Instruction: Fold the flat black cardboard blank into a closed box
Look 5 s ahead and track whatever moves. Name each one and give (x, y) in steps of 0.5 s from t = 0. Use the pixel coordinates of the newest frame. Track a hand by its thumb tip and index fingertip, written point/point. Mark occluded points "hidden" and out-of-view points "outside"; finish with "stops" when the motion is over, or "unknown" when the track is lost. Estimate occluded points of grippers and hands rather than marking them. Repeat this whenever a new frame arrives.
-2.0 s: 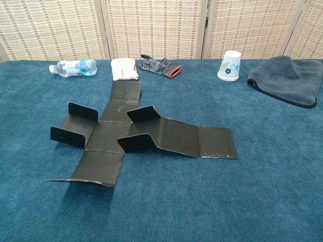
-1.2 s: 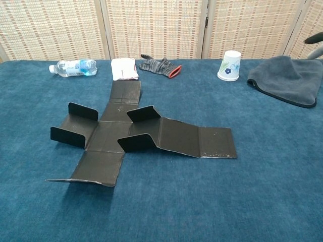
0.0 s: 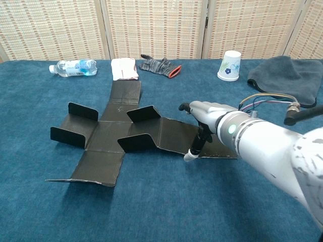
black cardboard box blank: (131, 136) (131, 136) (131, 136) (131, 136) (131, 135) (130, 135) (133, 138) (133, 139) stops
left robot hand: outside outside outside outside outside outside (12, 127)/(41, 80) (36, 140)/(68, 92) (51, 145)/(81, 101) (66, 152)/(97, 101) (80, 150)/(107, 95)
right robot hand: (185, 159)/(180, 108) (179, 161)/(173, 112) (178, 160)/(170, 113) (179, 160)/(171, 117) (179, 157)/(171, 117) (177, 154)/(167, 114) (182, 154)/(169, 114) (183, 155)/(169, 115) (183, 155)/(169, 115) (179, 154)/(165, 113) (176, 147)/(154, 107)

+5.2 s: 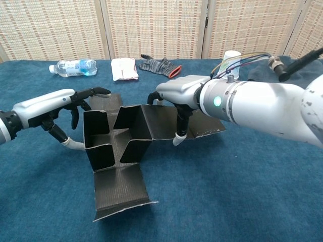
black cardboard box blank: (134, 143) (129, 147) (126, 149) (126, 146) (125, 145) (123, 146) (119, 147) (110, 138) (101, 112) (94, 80) (99, 74)
left robot hand: (86, 148)/(110, 92) (88, 156)/(111, 99) (87, 162)/(112, 105) (89, 164)/(112, 108) (91, 167)/(111, 112) (92, 165)/(110, 114) (89, 161)/(105, 114) (80, 150)/(94, 107) (70, 120)/(81, 88) (64, 82)/(71, 62) (71, 71)/(77, 57)
right robot hand: (175, 144)/(150, 105) (173, 137)/(135, 104) (170, 125)/(124, 100) (168, 116)/(116, 97) (166, 112)/(112, 97) (165, 111)/(113, 96) (163, 111)/(112, 83) (167, 99)/(121, 44) (193, 86)/(160, 15) (214, 96)/(191, 21) (185, 97)/(171, 20)

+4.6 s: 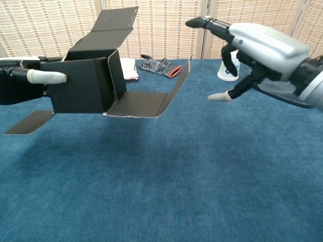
black cardboard box blank: (96, 78) (99, 73) (99, 73) (106, 92) (110, 104) (111, 112) (107, 116) (105, 121) (104, 125) (103, 127) (102, 128)
left robot hand: (66, 78)/(72, 60) (72, 70)/(78, 56) (75, 71)/(81, 57) (84, 99)/(91, 75) (91, 119)/(99, 87) (98, 134)/(106, 95) (101, 140)/(109, 99) (100, 146)/(110, 105) (98, 149)/(110, 108) (97, 149)/(109, 109) (95, 148)/(108, 110)
right robot hand: (208, 98)/(186, 24) (180, 97)/(167, 19) (170, 94)/(157, 3) (167, 100)/(150, 16) (169, 109)/(152, 32) (171, 118)/(154, 49) (159, 123)/(138, 56) (157, 129)/(123, 69) (156, 135)/(114, 83) (154, 139)/(108, 93) (152, 142)/(112, 105)

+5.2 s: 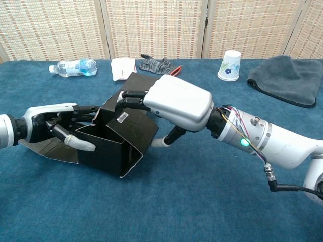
black cardboard box blank: (102, 129) (103, 128) (104, 129) (103, 129) (100, 127) (97, 129) (98, 130) (99, 131) (101, 130) (106, 130) (107, 132)
left robot hand: (94, 148)/(108, 110) (94, 149)/(108, 110) (94, 148)/(107, 110) (93, 149)/(107, 111) (92, 151)/(107, 111) (91, 155)/(107, 113) (89, 157)/(106, 115) (90, 159)/(106, 117) (90, 159)/(106, 117) (91, 157)/(107, 116) (94, 154)/(108, 114)
right robot hand: (151, 143)/(116, 111) (151, 146)/(120, 121) (144, 146)/(118, 125) (142, 145)/(116, 126) (140, 145)/(118, 130) (137, 145)/(120, 132) (136, 146)/(120, 131) (137, 147)/(120, 132) (138, 148)/(121, 133) (143, 149)/(127, 136) (144, 146)/(113, 128)

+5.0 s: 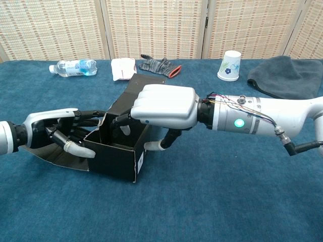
black cardboard box blank: (107, 132) (112, 130) (114, 132) (115, 134) (113, 131) (113, 131) (113, 131) (104, 128) (100, 120) (102, 134) (102, 132)
left robot hand: (94, 154)/(108, 114) (93, 153)/(110, 115) (91, 154)/(111, 116) (91, 152)/(109, 112) (81, 144)/(97, 97) (60, 128)/(74, 78) (44, 123)/(60, 71) (36, 120)/(50, 71) (35, 119)/(49, 70) (38, 120)/(52, 70) (32, 118)/(45, 68)
right robot hand: (144, 146)/(113, 128) (143, 154)/(134, 151) (143, 153)/(126, 147) (154, 142)/(109, 117) (175, 137)/(132, 82) (198, 150)/(182, 90) (172, 137)/(169, 100) (144, 109)/(146, 82) (133, 103)/(132, 73) (185, 137)/(176, 95) (174, 161)/(164, 115)

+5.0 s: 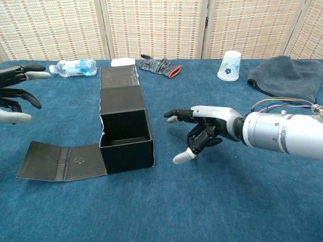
black cardboard box blank: (102, 132) (102, 132) (101, 130) (118, 101) (142, 51) (145, 39) (138, 45) (137, 43) (138, 47) (137, 54) (135, 57)
left robot hand: (32, 118)/(45, 68) (29, 114)/(42, 65) (24, 110)/(36, 62) (10, 90)/(15, 39) (12, 78)/(5, 27) (41, 68)/(27, 12) (72, 52)/(51, 1) (83, 37)/(61, 0) (88, 30)/(73, 0) (92, 34)/(88, 0) (91, 48)/(99, 0)
right robot hand: (174, 161)/(164, 115) (153, 161)/(146, 116) (140, 154)/(139, 114) (149, 124)/(155, 90) (179, 80)/(183, 63) (185, 69)/(189, 58) (177, 78)/(183, 66) (172, 77)/(178, 67) (167, 82)/(172, 69) (163, 88)/(167, 72) (160, 90)/(162, 72)

